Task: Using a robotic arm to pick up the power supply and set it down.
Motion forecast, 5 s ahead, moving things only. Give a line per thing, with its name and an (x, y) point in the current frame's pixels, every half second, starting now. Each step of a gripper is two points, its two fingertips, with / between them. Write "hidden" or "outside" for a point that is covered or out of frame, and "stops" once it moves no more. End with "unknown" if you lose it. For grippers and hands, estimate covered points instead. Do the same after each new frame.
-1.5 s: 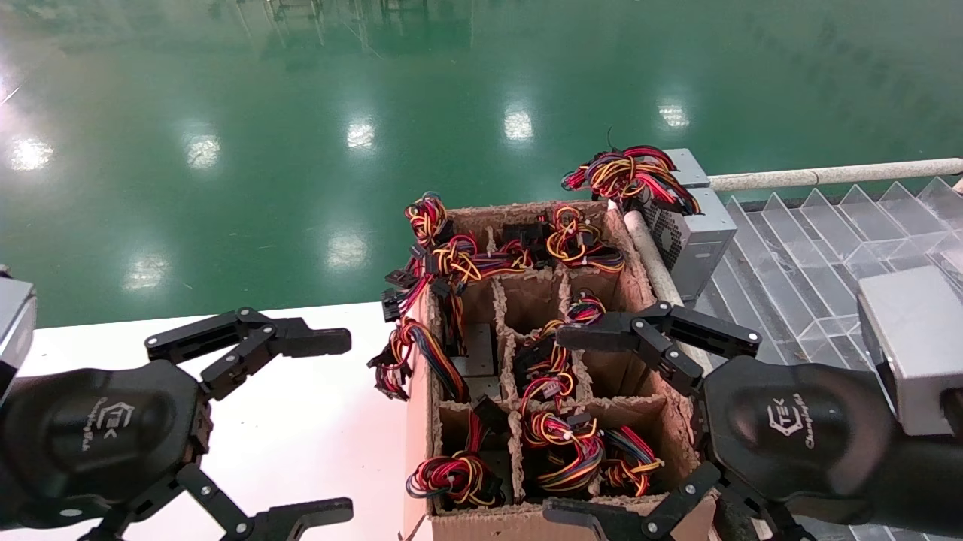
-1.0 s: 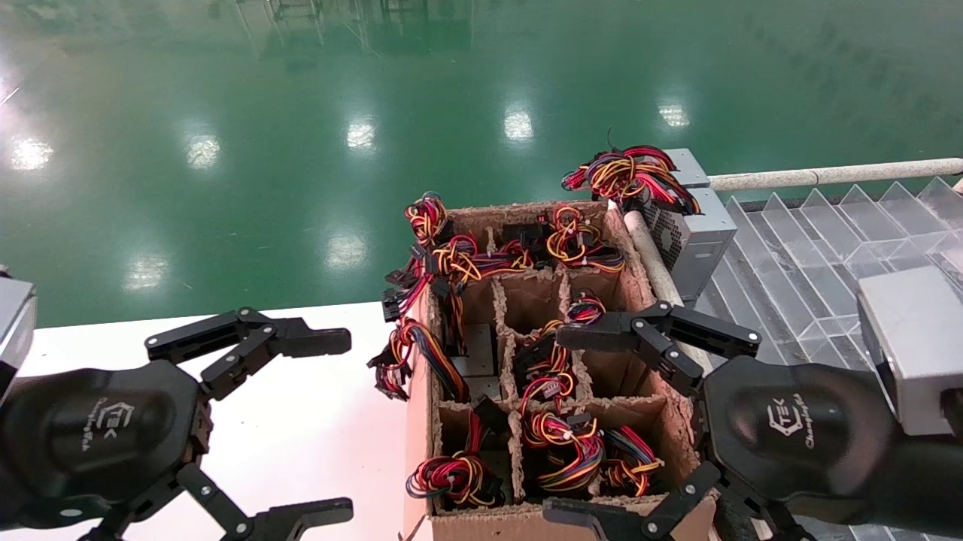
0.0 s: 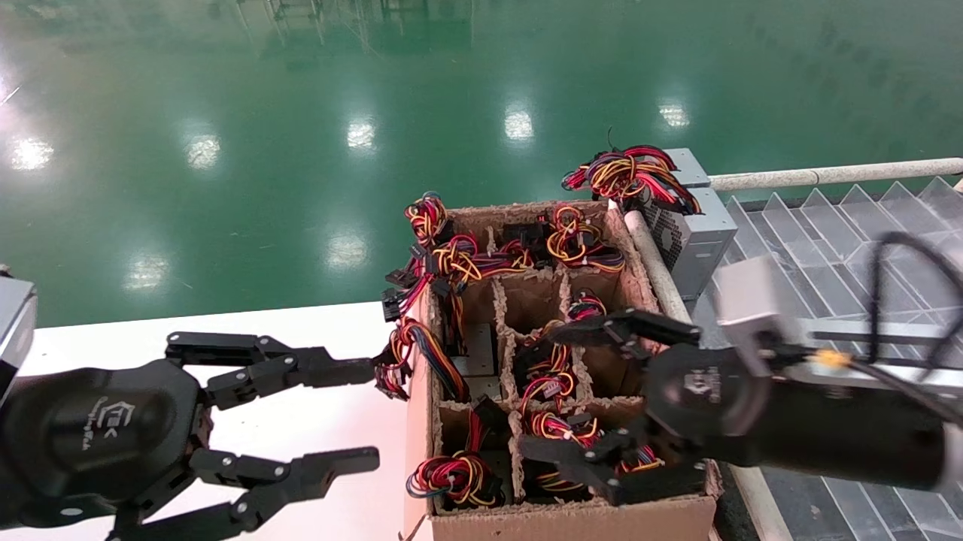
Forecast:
gray power supply with colored cables: (469, 475) (469, 475) (469, 475) (469, 475) (469, 474) (471, 461) (491, 373) (506, 219) (613, 224) (721, 229) (775, 231)
robot's left gripper: (366, 473)/(367, 374) (376, 438)/(376, 403) (378, 424)/(378, 415) stops
robot's right gripper: (526, 476)/(540, 380) (471, 508)/(486, 423) (443, 524)/(456, 450) (439, 511)/(448, 466) (442, 500)/(445, 486) (443, 442)/(444, 437) (477, 269)/(478, 264) (517, 123)/(519, 118) (656, 51)/(657, 45) (808, 58)/(810, 54) (809, 102)/(811, 99)

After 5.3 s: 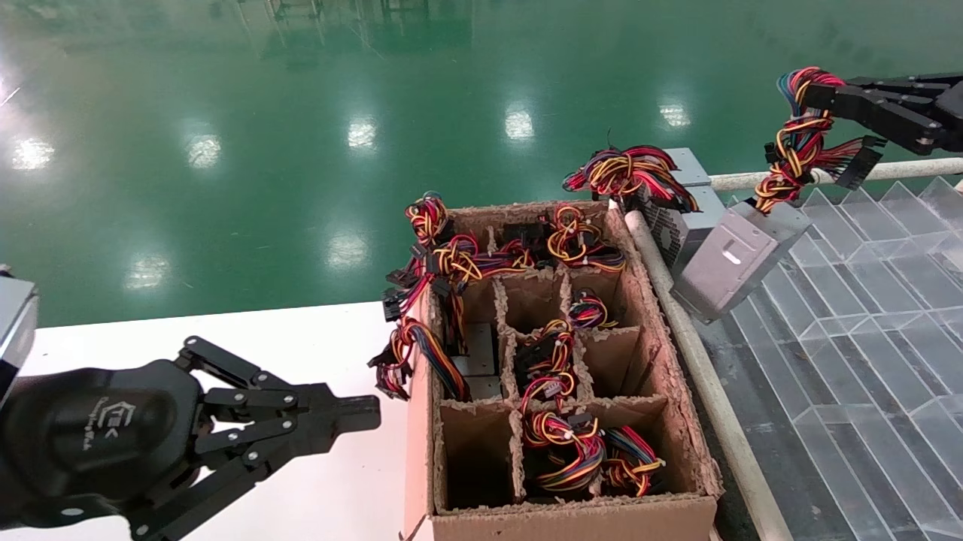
gray power supply with colored cables: (758, 230) (772, 222) (741, 229) (730, 247) (731, 255) (737, 264) stops
robot's left gripper: (378, 424)/(378, 416) (378, 424)/(378, 416) (378, 424)/(378, 416) (378, 424)/(378, 416) (378, 424)/(378, 416) (378, 424)/(378, 416) (378, 424)/(378, 416) (378, 424)/(378, 416) (377, 428)/(377, 412) (374, 451)/(374, 391) (359, 489)/(361, 364)
robot's right gripper: (802, 105)/(805, 103) (802, 105)/(804, 103) (752, 114)/(754, 112) (735, 153)/(737, 152) (728, 160)/(730, 159) (729, 155)/(734, 151) (729, 113)/(749, 95) (689, 145)/(723, 102) (641, 222)/(671, 159) (599, 320)/(620, 237) (567, 465)/(574, 343)

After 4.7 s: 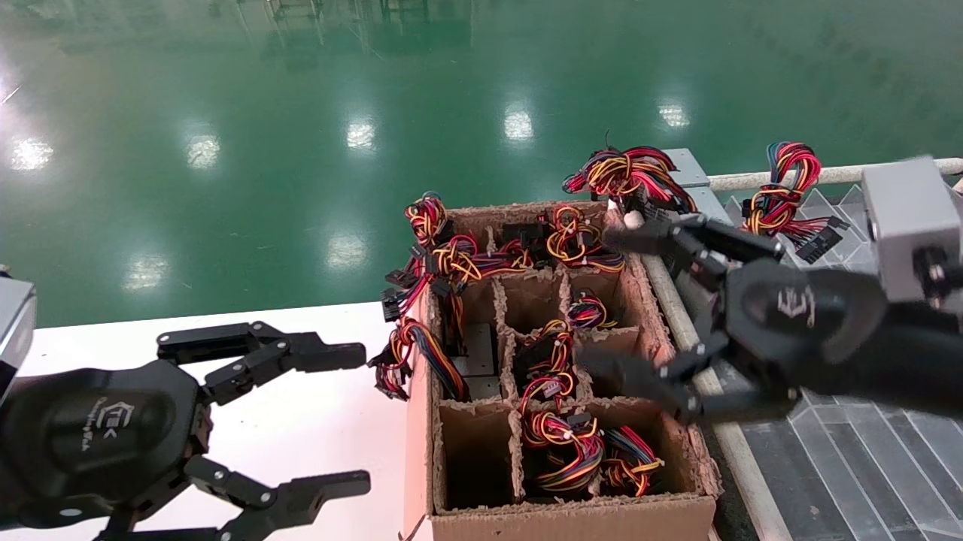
robot's left gripper: (369, 467)/(370, 379) (352, 500)/(355, 356) (345, 511)/(349, 350) stops
robot's right gripper: (585, 372)/(600, 275) (559, 523)/(562, 382) outside/(559, 394) (559, 531)/(560, 387) stops

